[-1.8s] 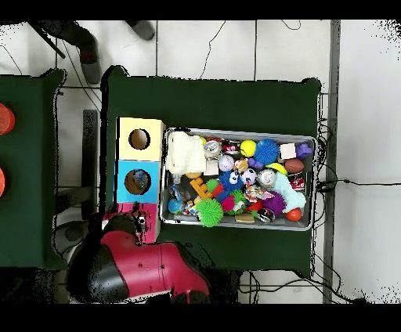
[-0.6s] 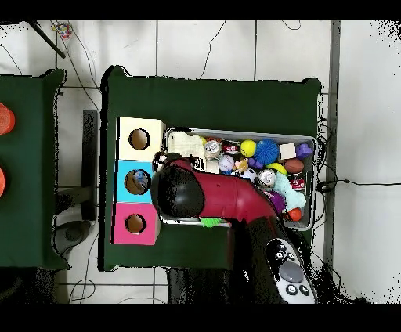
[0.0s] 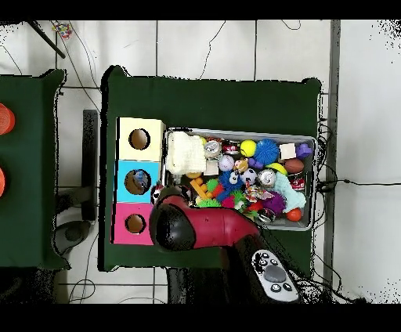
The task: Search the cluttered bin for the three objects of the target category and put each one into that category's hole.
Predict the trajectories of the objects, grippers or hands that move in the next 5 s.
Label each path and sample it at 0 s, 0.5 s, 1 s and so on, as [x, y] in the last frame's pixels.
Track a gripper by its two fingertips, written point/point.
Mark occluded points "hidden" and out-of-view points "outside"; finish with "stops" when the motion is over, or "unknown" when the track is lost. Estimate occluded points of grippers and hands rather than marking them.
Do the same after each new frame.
gripper: [165, 183]/[178, 183] [177, 204]/[189, 204] [192, 216]/[204, 216] [186, 213]/[197, 213] [186, 212]/[197, 211] [186, 212]/[197, 211] [185, 212]/[196, 211] [182, 208]/[194, 208] [183, 200]/[195, 200] [188, 192]/[200, 193] [186, 186]/[198, 187]

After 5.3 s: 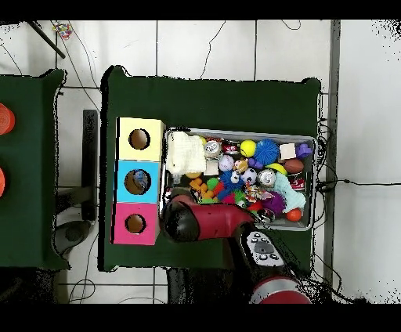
gripper: [175, 187]/[186, 187] [175, 186]/[175, 186] [182, 187]/[183, 187] [181, 187]/[192, 188] [182, 186]/[193, 187] [187, 188]/[189, 188] [188, 190]/[188, 190] [186, 192]/[194, 192] [193, 186]/[205, 187] [199, 180]/[211, 182] [185, 183]/[197, 184]

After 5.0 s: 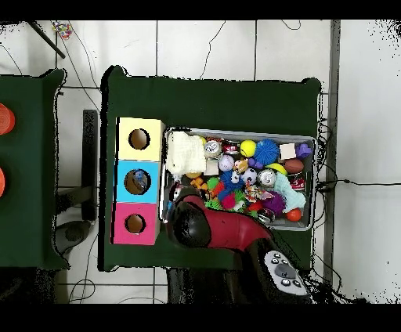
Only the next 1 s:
gripper: [185, 183]/[197, 184] [190, 182]/[201, 187] [210, 175]/[219, 183]

